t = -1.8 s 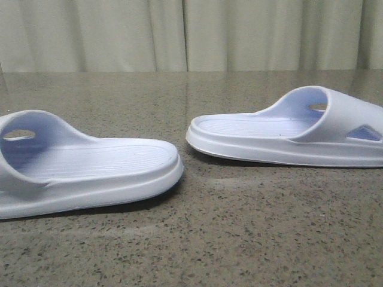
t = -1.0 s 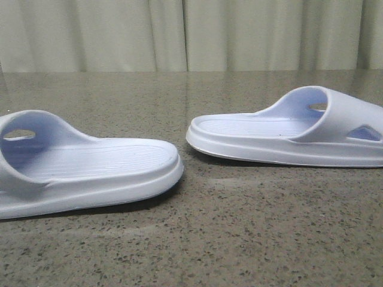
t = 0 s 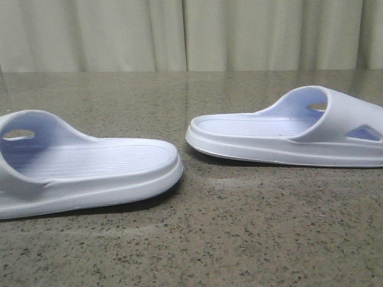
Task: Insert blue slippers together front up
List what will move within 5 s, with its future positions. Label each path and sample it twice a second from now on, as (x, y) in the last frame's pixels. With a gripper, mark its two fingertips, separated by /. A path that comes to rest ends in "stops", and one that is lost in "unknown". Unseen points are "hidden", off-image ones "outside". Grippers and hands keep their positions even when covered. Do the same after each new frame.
pale blue slipper: (78, 167) (78, 167) (78, 167) (78, 167) (78, 167) (78, 167) (78, 167) (78, 167) (78, 168) (81, 157) (79, 130)

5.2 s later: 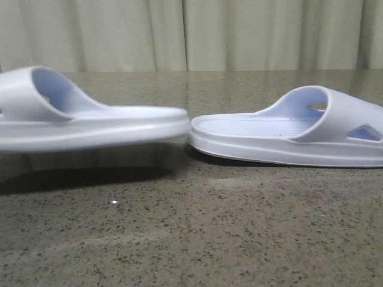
pale blue slipper: (78, 117) (81, 94) (85, 70) (89, 47) (89, 48) (89, 48) (89, 49) (89, 49) (89, 50) (89, 56) (94, 60)
pale blue slipper: (296, 132) (296, 132) (296, 132) (296, 132) (296, 132) (296, 132) (295, 132) (294, 126) (305, 65) (284, 26) (257, 11)

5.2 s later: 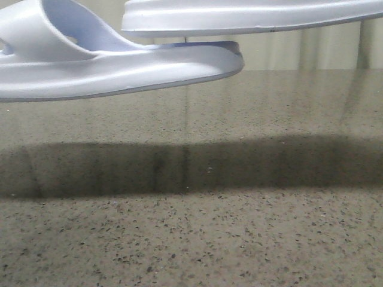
pale blue slipper: (98, 59) (108, 57) (112, 58) (101, 69) (87, 109) (86, 98) (87, 95) (101, 79) (116, 67) (119, 94) (122, 126)
pale blue slipper: (248, 15) (244, 20) (234, 22) (209, 27) (191, 55) (180, 45) (179, 39) (188, 29) (207, 22) (216, 48) (220, 79)
right gripper: outside outside outside outside (279, 30)/(295, 49) (262, 15)/(280, 32) (259, 5)/(278, 21) outside outside outside outside

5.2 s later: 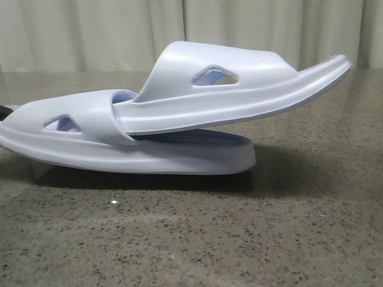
pale blue slipper: (123, 139) (120, 150) stops
pale blue slipper: (221, 91) (220, 110) (220, 114) stops
left gripper: (13, 111)/(6, 135) (20, 96)/(3, 157) outside outside outside outside outside outside outside outside outside

